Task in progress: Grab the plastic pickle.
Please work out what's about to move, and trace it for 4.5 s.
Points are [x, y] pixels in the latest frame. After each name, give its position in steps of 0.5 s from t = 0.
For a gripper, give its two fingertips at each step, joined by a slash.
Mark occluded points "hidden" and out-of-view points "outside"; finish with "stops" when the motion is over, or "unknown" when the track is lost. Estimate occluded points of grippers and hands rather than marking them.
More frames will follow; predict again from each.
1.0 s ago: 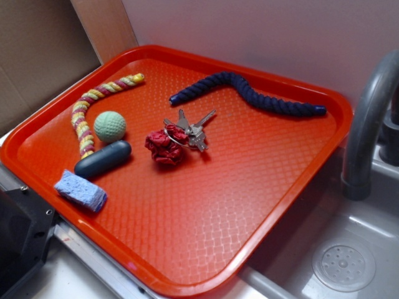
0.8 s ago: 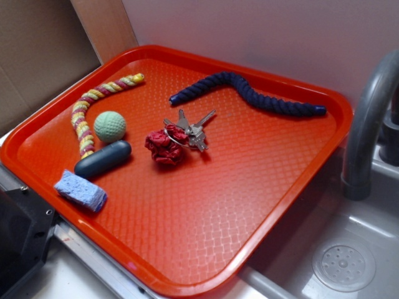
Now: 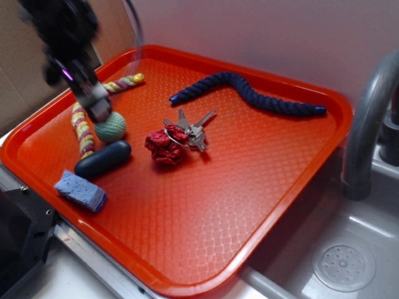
dark green plastic pickle: [103, 159] [95, 163] [79, 166] [71, 164] [80, 161] [84, 161] [84, 161] [87, 161] [89, 157] [82, 142]
blue sponge: [80, 191] [77, 191] [64, 190] [52, 181] [58, 184] [62, 182] stops
light green dimpled ball: [110, 126] [105, 139] [97, 142] [98, 140] [107, 125] [98, 127] [94, 131] [95, 135] [96, 135] [96, 131]
yellow and pink twisted rope: [94, 106] [93, 107] [91, 108] [89, 108] [90, 108] [90, 108] [89, 109] [84, 112] stops
robot's right gripper: [87, 77]/[106, 101] [114, 149]/[130, 178] [95, 152]/[108, 181] [96, 152]/[96, 184] [103, 117]/[110, 144] [80, 98]/[89, 121] [76, 126]/[82, 153] [95, 148]/[103, 172] [99, 152]/[106, 169] [91, 144]/[99, 159]

